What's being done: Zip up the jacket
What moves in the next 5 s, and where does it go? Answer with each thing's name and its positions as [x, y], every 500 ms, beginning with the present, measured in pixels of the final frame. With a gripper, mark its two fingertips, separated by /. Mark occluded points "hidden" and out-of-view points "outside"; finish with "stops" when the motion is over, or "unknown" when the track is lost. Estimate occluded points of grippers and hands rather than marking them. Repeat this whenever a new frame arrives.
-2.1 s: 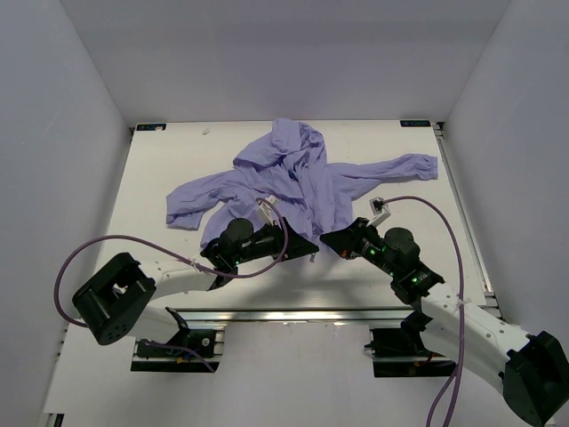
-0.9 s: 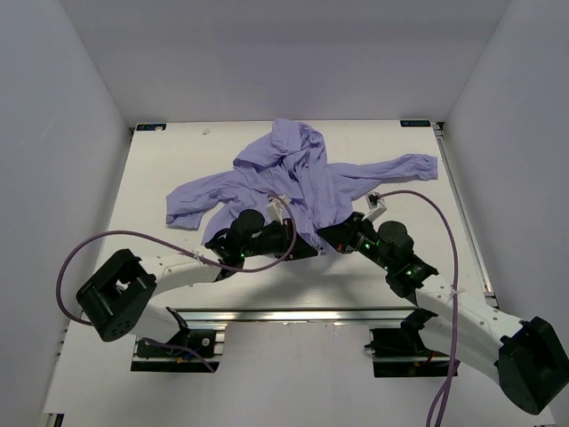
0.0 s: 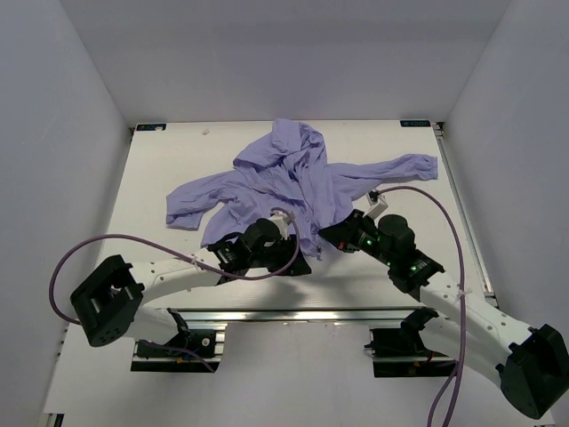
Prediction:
robot's left gripper: [300, 269]/[311, 270] [292, 241]/[312, 252] [287, 235]/[310, 245] [274, 254]/[300, 257] [299, 256]/[311, 254] [309, 253]/[316, 254] [311, 251]/[313, 252] [311, 251]/[311, 251] [309, 250]/[309, 250] [303, 243]/[303, 243] [299, 241]/[299, 241]
robot's right gripper: [320, 231]/[320, 231] [321, 220]/[321, 220] [320, 221]/[320, 221] [318, 233]/[318, 233] [316, 236]/[316, 236] [316, 236]/[316, 236] [316, 239]/[316, 239] [317, 239]/[317, 239] [313, 240]/[318, 241] [310, 255]/[322, 250] [294, 269]/[305, 264]

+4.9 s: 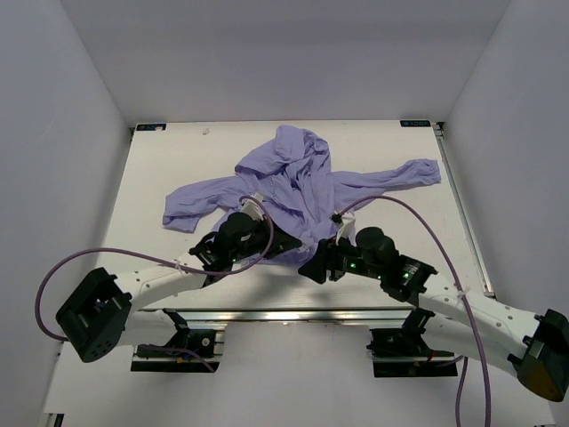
robot's left gripper: [300, 242]/[300, 242] [298, 240]/[298, 240] [298, 240]/[298, 240] [298, 239]/[298, 239] [298, 240]/[298, 240] [296, 242]/[296, 242] [301, 242]/[301, 242] [302, 246]/[304, 246] [282, 234]/[305, 247] [285, 230]/[307, 248] [290, 227]/[309, 244]
robot's right gripper: [298, 269]/[310, 263] [298, 265]/[312, 262] [301, 264]/[313, 262] [300, 253]/[309, 253] [305, 248]/[309, 248] [304, 253]/[304, 253] [308, 248]/[308, 248] [314, 245]/[314, 245] [307, 239]/[307, 239] [307, 234]/[307, 234] [307, 230]/[307, 230]

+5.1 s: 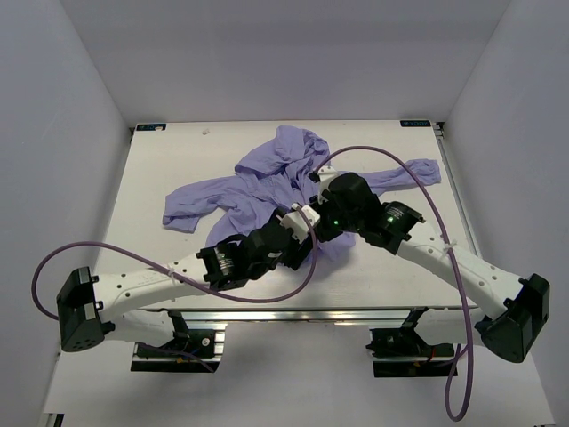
robot's left gripper: [290, 227]/[309, 244] [300, 234]/[304, 239] [304, 238]/[304, 238] [305, 243]/[305, 243] [285, 228]/[311, 248] [289, 223]/[310, 235] [305, 228]/[305, 228] [303, 234]/[303, 234] [308, 246]/[308, 246] [311, 282]/[311, 282] [299, 278]/[318, 296]
robot's right gripper: [306, 230]/[306, 230] [304, 230]/[304, 230] [305, 226]/[305, 226] [303, 229]/[303, 229] [307, 225]/[307, 225] [307, 225]/[307, 225] [304, 226]/[304, 226] [306, 224]/[306, 224] [310, 200]/[310, 200] [314, 132]/[314, 132] [303, 110]/[322, 109]

